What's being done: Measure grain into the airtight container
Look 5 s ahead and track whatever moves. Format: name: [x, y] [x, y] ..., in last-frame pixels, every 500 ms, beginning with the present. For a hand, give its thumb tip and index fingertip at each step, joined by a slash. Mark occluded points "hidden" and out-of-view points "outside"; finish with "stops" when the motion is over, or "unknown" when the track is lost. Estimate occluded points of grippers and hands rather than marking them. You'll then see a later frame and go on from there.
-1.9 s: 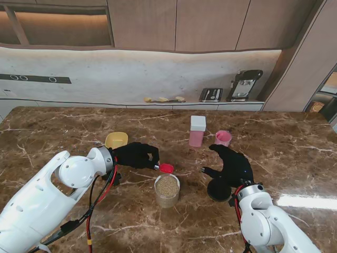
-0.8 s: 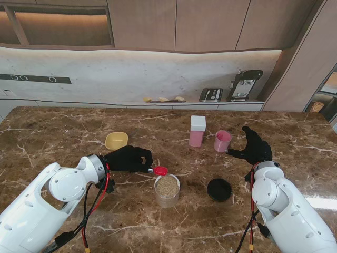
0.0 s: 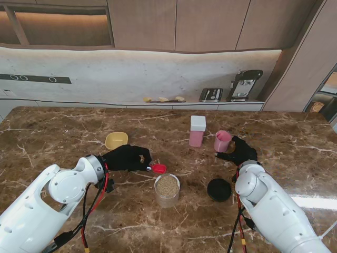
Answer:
round pink cup: [222, 141] [222, 141] [223, 141] [226, 140] [226, 140] [226, 139] [226, 138] [228, 137] [233, 134] [236, 136] [230, 145]
right hand: [215, 154]/[232, 138] [212, 149]/[230, 133] [215, 149]/[232, 133] [223, 151]/[237, 134] [216, 148]/[237, 132] [214, 144]/[232, 129] [216, 140]/[230, 129] [217, 139]/[232, 128] [221, 137]/[238, 125] [222, 140]/[241, 126] [217, 151]/[236, 134]

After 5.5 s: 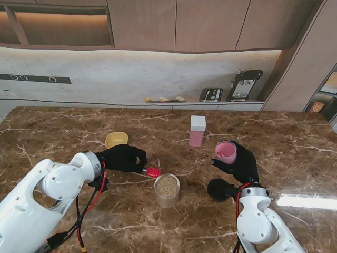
red measuring scoop: [147, 171] [149, 172] [153, 173] [156, 175] [157, 176] [157, 175] [158, 176] [159, 177] [160, 179] stops
round pink cup: [225, 154] [221, 157] stops
left hand: [145, 171]/[143, 166] [147, 172]/[147, 166] [151, 174]/[151, 168] [154, 176]/[155, 170] [155, 176]/[156, 171] [155, 175]/[157, 169] [157, 177]/[159, 170] [159, 179]/[161, 173] [159, 181]/[162, 175] [160, 182]/[162, 176] [160, 184]/[162, 178]
right hand: [211, 161]/[230, 142] [206, 165]/[225, 144] stops

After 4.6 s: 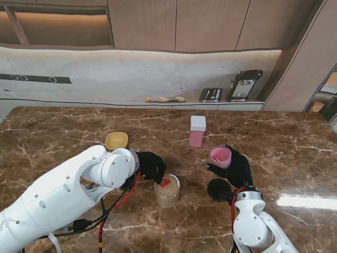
red measuring scoop: [161, 181] [161, 182] [161, 182] [160, 182] [159, 182] [159, 181] [159, 181] [158, 180] [157, 180] [156, 178] [155, 176]
round pink cup: [221, 158] [220, 158] [220, 158] [219, 159] [218, 159] [217, 159] [217, 159] [217, 159] [216, 160] [214, 161] [212, 162]
left hand: [160, 182]/[162, 176] [160, 184]/[162, 178] [160, 184]/[161, 178] [161, 184]/[161, 178] [160, 184]/[160, 178] [160, 183]/[159, 177] [159, 183]/[158, 176] [158, 182]/[157, 176] [157, 182]/[156, 175] [156, 180]/[154, 173] [155, 176]/[153, 170]
right hand: [205, 166]/[224, 145] [204, 166]/[224, 145] [204, 166]/[223, 145] [203, 166]/[223, 146] [203, 167]/[222, 147] [202, 167]/[221, 147] [202, 167]/[221, 147] [202, 168]/[221, 148] [201, 168]/[220, 148] [199, 169]/[218, 149] [198, 171]/[216, 151]

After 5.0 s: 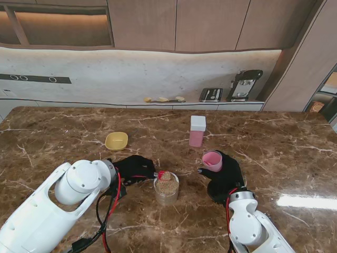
red measuring scoop: [155, 176] [161, 167] [175, 154] [184, 153] [188, 155] [192, 156] [194, 156] [197, 156] [197, 156] [197, 155] [196, 153]
round pink cup: [212, 162] [210, 163] [209, 164] [207, 164] [206, 165] stops
left hand: [155, 176]/[153, 170] [162, 168]/[160, 162] [175, 154]/[173, 149] [185, 154]/[183, 149] [188, 155]/[187, 150] [191, 157]/[190, 151] [193, 157]/[192, 150] [196, 157]/[196, 150] [196, 159]/[198, 151] [195, 158]/[199, 150] [194, 155]/[198, 148]
right hand: [198, 171]/[216, 151] [197, 173]/[214, 152] [195, 173]/[212, 152] [193, 174]/[210, 153] [192, 175]/[209, 153] stops

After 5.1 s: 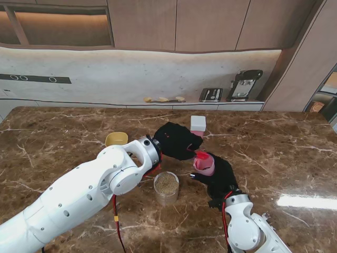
red measuring scoop: [196, 152] [183, 160] [168, 167] [157, 174] [158, 175] [159, 175] [160, 178] [161, 180] stops
left hand: [194, 155]/[198, 148] [181, 162]/[184, 155] [167, 169]/[169, 162] [156, 175]/[157, 168] [157, 176]/[158, 170] [158, 176]/[160, 170] [159, 180]/[162, 173] [161, 183]/[163, 176] [160, 185]/[162, 178] stops

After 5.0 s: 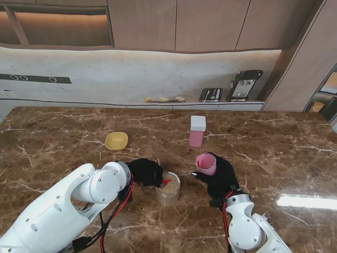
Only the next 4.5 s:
red measuring scoop: [160, 181] [160, 182] [158, 182] [157, 181] [156, 181] [155, 179] [158, 172] [167, 164] [177, 163] [188, 162]
left hand: [161, 186]/[161, 179] [161, 186]/[160, 179] [159, 185]/[158, 178] [159, 184]/[157, 177] [158, 182]/[156, 176] [157, 179]/[154, 173] [160, 172]/[157, 166] [169, 164]/[166, 158] [178, 164]/[175, 158] [187, 164]/[184, 157]

